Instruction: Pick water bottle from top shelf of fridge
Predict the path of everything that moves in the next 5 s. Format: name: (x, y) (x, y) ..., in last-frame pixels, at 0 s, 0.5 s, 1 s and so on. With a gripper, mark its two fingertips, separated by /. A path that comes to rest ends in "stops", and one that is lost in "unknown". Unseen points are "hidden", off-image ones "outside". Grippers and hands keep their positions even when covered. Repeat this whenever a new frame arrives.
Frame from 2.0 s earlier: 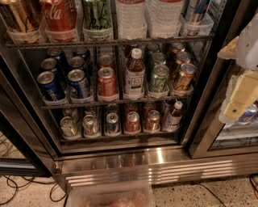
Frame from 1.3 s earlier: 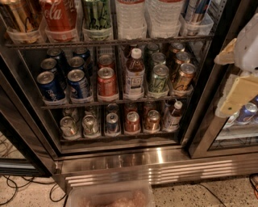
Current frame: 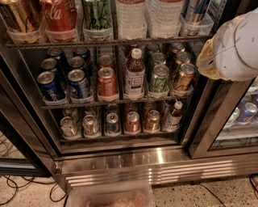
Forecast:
robot gripper with yellow fingers: (198, 63)/(200, 70) (198, 65)/(200, 69) (196, 69)/(198, 71) (194, 71)/(196, 72) (193, 71)/(195, 71) (192, 73)/(194, 71) (189, 77)/(194, 70) (184, 66)/(189, 59) (177, 55)/(182, 46) (176, 54)/(182, 46) (170, 50)/(175, 43)

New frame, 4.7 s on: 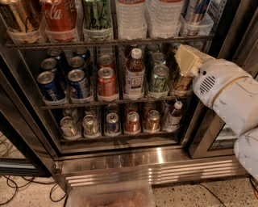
robot gripper with yellow fingers: (176, 54)/(181, 46) (166, 48)/(172, 42) (162, 43)/(168, 36) (159, 37)/(166, 30) (154, 36)/(169, 24) (148, 37)/(176, 17) (142, 38)/(182, 11) (140, 33)/(179, 6) (139, 29)/(179, 2) (140, 25)/(182, 0) (142, 23)/(192, 0)

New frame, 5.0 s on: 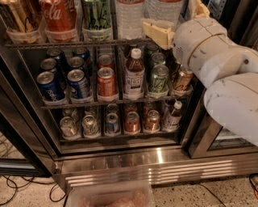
robot gripper with yellow fingers: (142, 23)/(192, 0) (145, 21)/(188, 1) (148, 19)/(184, 2) (160, 14)/(174, 6) (164, 12)/(170, 8) (164, 11)/(171, 7) (154, 15)/(185, 3) (144, 18)/(199, 0) (148, 16)/(191, 0) (149, 15)/(186, 0) (142, 20)/(193, 0)

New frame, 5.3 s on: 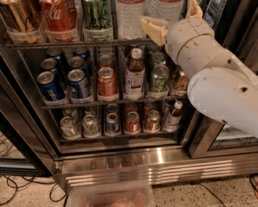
clear plastic water bottle: (166, 7) (167, 7) (167, 7) (166, 7) (164, 7) (163, 5) (163, 2) (162, 0) (163, 0) stops
robot gripper with yellow fingers: (141, 20)/(191, 0) (146, 14)/(187, 0) (144, 13)/(187, 0) (146, 11)/(184, 0) (147, 9)/(181, 0) (148, 7)/(179, 0) (148, 1)/(179, 0) (149, 0)/(179, 0) (153, 0)/(181, 0) (155, 0)/(180, 0) (153, 0)/(177, 0)

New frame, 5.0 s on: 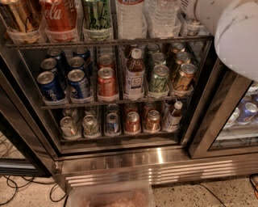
clear plastic water bottle: (165, 0) (168, 0) (152, 0) (129, 0) (134, 7) (152, 14) (160, 12) (158, 27) (158, 36) (157, 43) (157, 49)
robot gripper with yellow fingers: (153, 0)/(177, 0) (152, 0)/(176, 0) (135, 0)/(158, 0) (107, 0)/(131, 0) (112, 10)/(136, 5) (131, 19)/(155, 10) (139, 17)/(163, 9) (136, 35)/(161, 26) (136, 46)/(160, 38) (136, 55)/(160, 47) (137, 64)/(160, 56)

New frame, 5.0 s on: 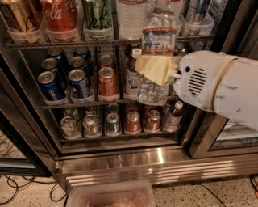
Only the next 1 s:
clear plastic water bottle: (157, 49) (153, 69) (150, 95)
robot gripper with yellow fingers: (137, 64)/(160, 56) (136, 84)/(159, 75) (136, 110)/(157, 99)

